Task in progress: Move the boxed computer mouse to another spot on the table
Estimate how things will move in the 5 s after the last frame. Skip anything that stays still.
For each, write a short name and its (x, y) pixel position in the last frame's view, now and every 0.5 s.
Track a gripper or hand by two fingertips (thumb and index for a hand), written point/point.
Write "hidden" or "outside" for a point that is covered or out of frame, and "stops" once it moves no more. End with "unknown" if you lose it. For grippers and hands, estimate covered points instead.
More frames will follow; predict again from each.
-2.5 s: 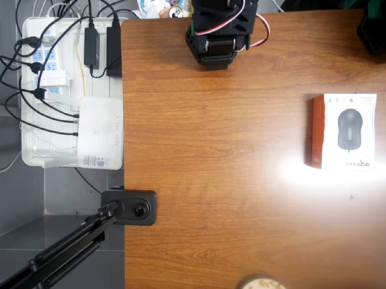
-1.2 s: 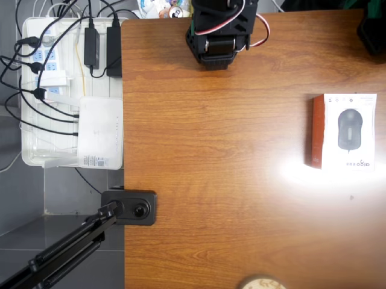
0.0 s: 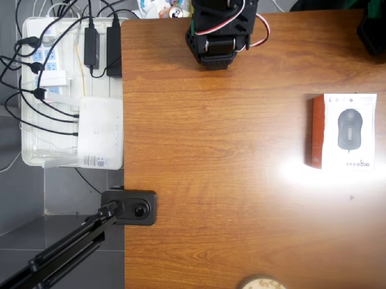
white and orange mouse box: (344, 132) (344, 132) (344, 132) (344, 132) (344, 132) (344, 132) (344, 132) (344, 132) (346, 135) (311, 153) (193, 160)
black robot gripper: outside outside outside outside outside (338, 171)/(384, 163) (329, 157)/(380, 149) (319, 142)/(376, 135) (312, 141)/(369, 132) (285, 155)/(336, 152) (176, 141)/(214, 172)

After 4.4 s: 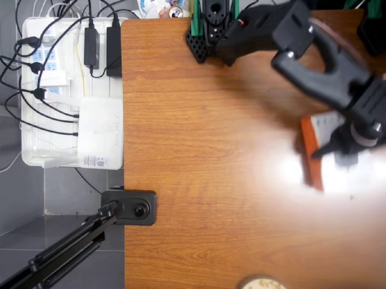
white and orange mouse box: (340, 149) (197, 168) (180, 126) (174, 129) (172, 125) (170, 120) (168, 116) stops
black robot gripper: (312, 157)/(366, 144) (179, 149)/(218, 180) (165, 112)/(198, 142) (157, 112)/(194, 145) outside outside outside outside outside outside outside
human hand: outside outside (385, 117)/(381, 130) (382, 104)/(369, 110) outside outside outside outside outside outside outside

